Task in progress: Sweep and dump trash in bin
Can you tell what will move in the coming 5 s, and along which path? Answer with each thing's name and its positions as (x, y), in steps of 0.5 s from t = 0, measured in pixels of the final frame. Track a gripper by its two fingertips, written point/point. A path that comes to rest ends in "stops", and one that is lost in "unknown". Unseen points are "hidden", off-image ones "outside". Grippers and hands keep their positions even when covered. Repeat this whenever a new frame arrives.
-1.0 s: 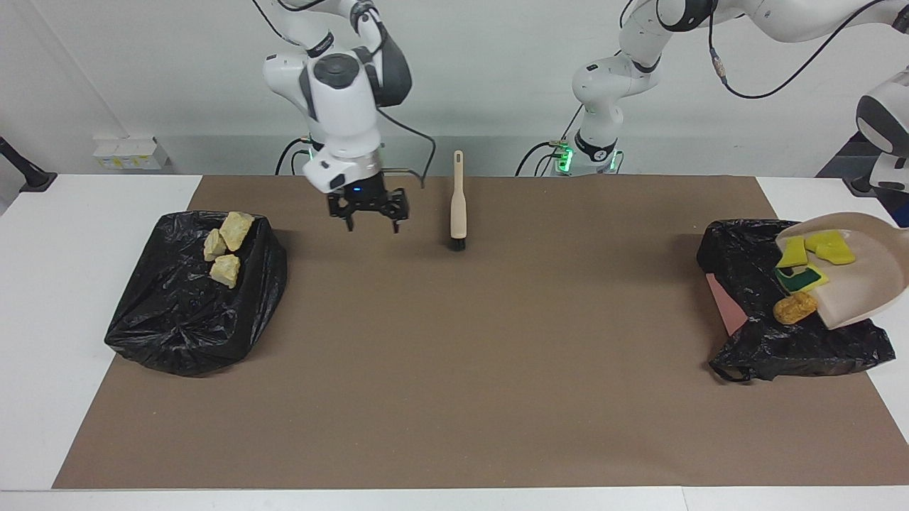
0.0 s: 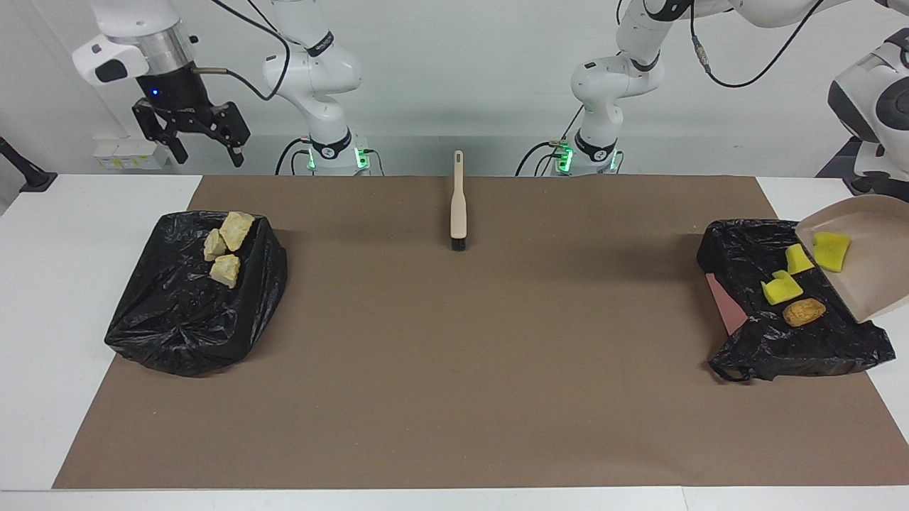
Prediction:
beige dustpan: (866, 253) (826, 260) (836, 254) (841, 249) (724, 272) (656, 278) (542, 291) (512, 309) (485, 325) (466, 327) (462, 326)
yellow sponge piece: (831, 250) (775, 265) (755, 277) (747, 277) hidden hidden (747, 277) stops
robot's left gripper: outside (879, 194)/(896, 203) outside (844, 190)/(860, 200) (720, 206)/(737, 212) (605, 200)/(621, 203) (532, 224)/(546, 225) (484, 259)/(498, 259) (455, 269)/(468, 269) (447, 268)/(478, 268) (488, 263)/(528, 260)

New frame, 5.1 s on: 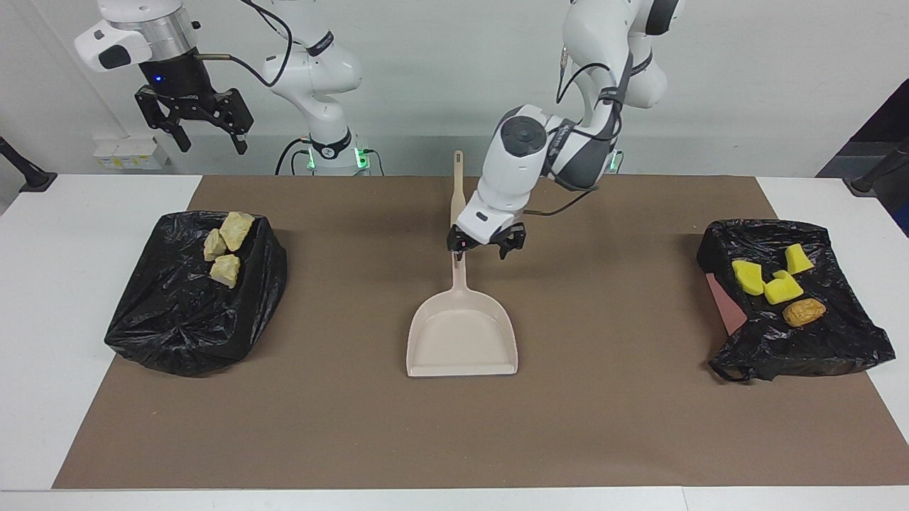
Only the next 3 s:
robot's left gripper: (497, 264)/(537, 261) (577, 260)/(619, 259) (653, 254)/(696, 255) (711, 232)/(758, 236) (744, 210)/(792, 212) (723, 194)/(771, 196) (709, 191)/(757, 194)

